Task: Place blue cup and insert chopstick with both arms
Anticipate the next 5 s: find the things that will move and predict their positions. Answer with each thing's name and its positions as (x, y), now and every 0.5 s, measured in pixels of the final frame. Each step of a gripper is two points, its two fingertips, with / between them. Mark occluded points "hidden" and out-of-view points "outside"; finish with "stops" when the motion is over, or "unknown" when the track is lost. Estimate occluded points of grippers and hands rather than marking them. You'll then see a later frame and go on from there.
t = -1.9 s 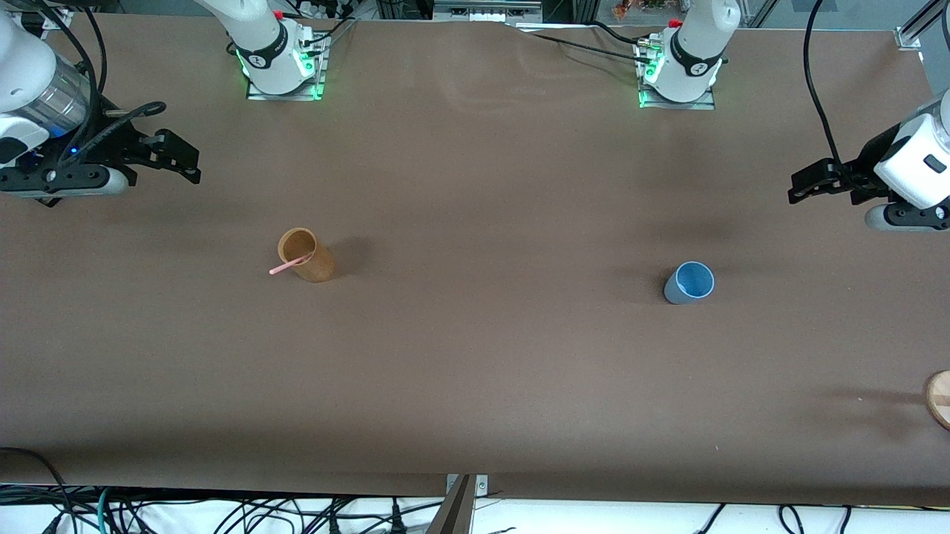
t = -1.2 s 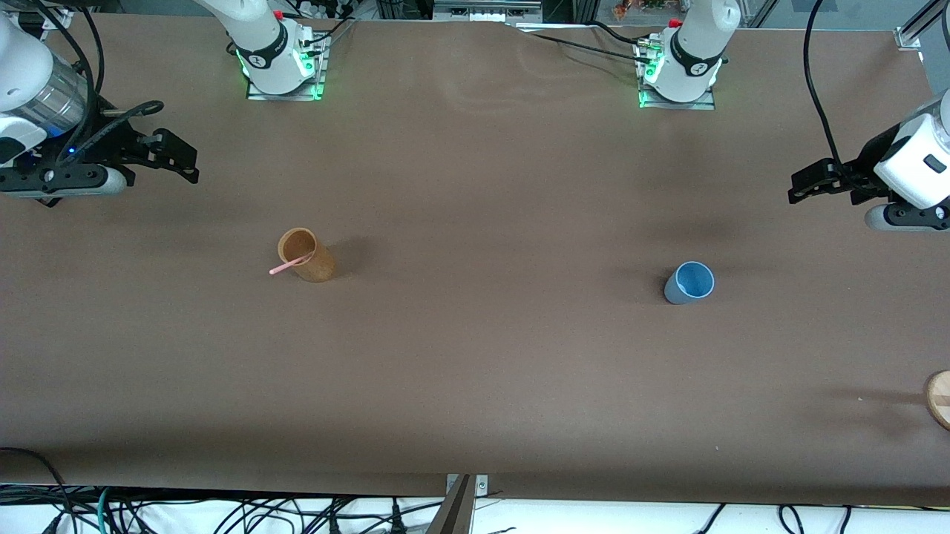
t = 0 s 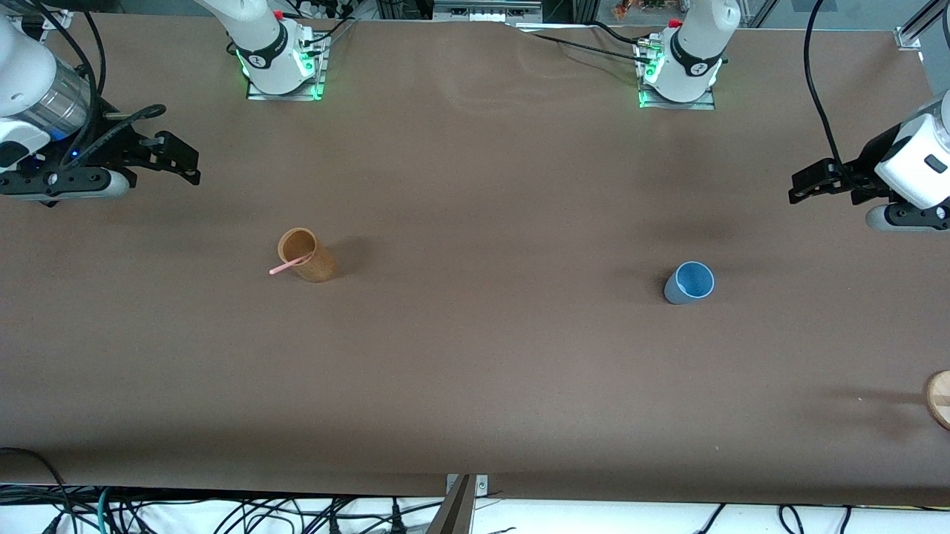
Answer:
pink chopstick: (291, 264) (291, 264) (291, 264) (291, 264) (291, 264) (291, 264) (291, 264) (291, 264) (288, 260) (278, 248) (261, 239)
robot's left gripper: (792, 197)/(850, 198) (793, 197)/(850, 198) (792, 197)/(850, 198) (779, 206)/(835, 208) (741, 238)/(793, 241) (676, 268)/(722, 268) (657, 263)/(701, 263) (653, 261)/(695, 261) (650, 270)/(691, 271) (645, 275)/(683, 276) (658, 278)/(670, 278)
robot's right gripper: (138, 183)/(196, 180) (138, 183)/(196, 181) (149, 193)/(206, 190) (176, 212)/(230, 208) (211, 237)/(259, 233) (232, 259)/(279, 255) (248, 275)/(291, 271) (270, 276)/(290, 273) (278, 275)/(282, 275) (272, 274)/(276, 274) (243, 256)/(248, 255)

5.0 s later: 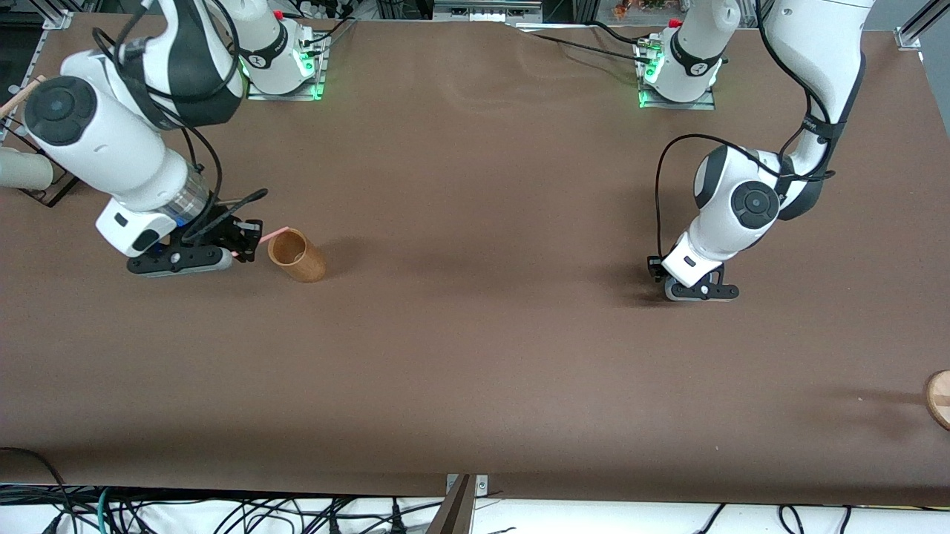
pink chopstick: (263, 240) (239, 223) (232, 221) (232, 220) (233, 219) (241, 217) (271, 221) (348, 240) (440, 263) (493, 264) (495, 266)
robot's left gripper: (657, 278)/(671, 278) (665, 283)/(667, 283) (587, 277)/(589, 277) (505, 264)/(507, 264) (491, 263)/(495, 263) (476, 266)/(508, 268) (483, 259)/(527, 262) (584, 262)/(638, 269) (761, 249)/(821, 257) (820, 199)/(881, 201) (794, 186)/(852, 190)
robot's right gripper: (245, 257)/(250, 257) (222, 241)/(228, 241) (213, 239)/(218, 239) (213, 239)/(218, 238) (215, 239)/(220, 238) (219, 237)/(224, 237) (240, 234)/(246, 234) (323, 255)/(328, 255) (427, 284)/(431, 285) (472, 273)/(476, 275) (474, 273)/(479, 274)

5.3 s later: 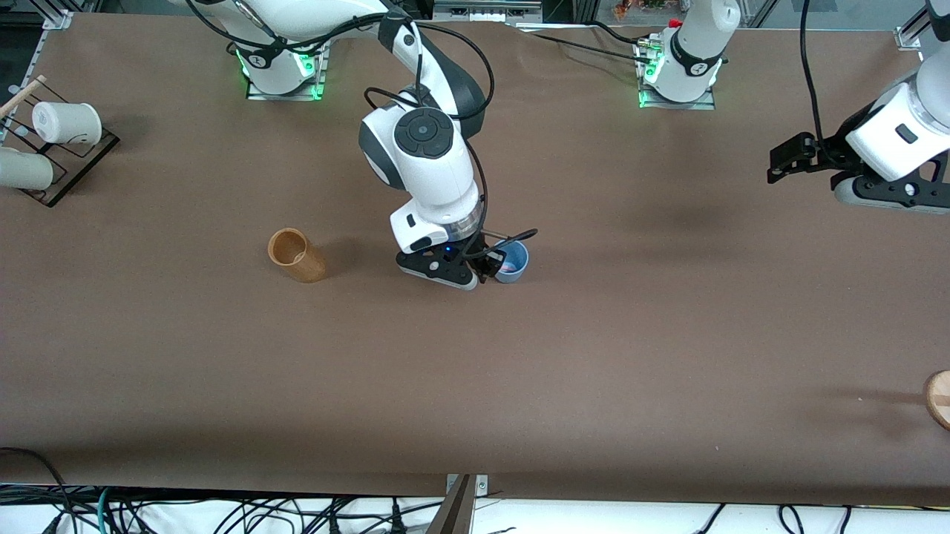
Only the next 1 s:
robot's right gripper: (466, 273)/(482, 278) (435, 260)/(482, 272) (283, 247)/(341, 250)

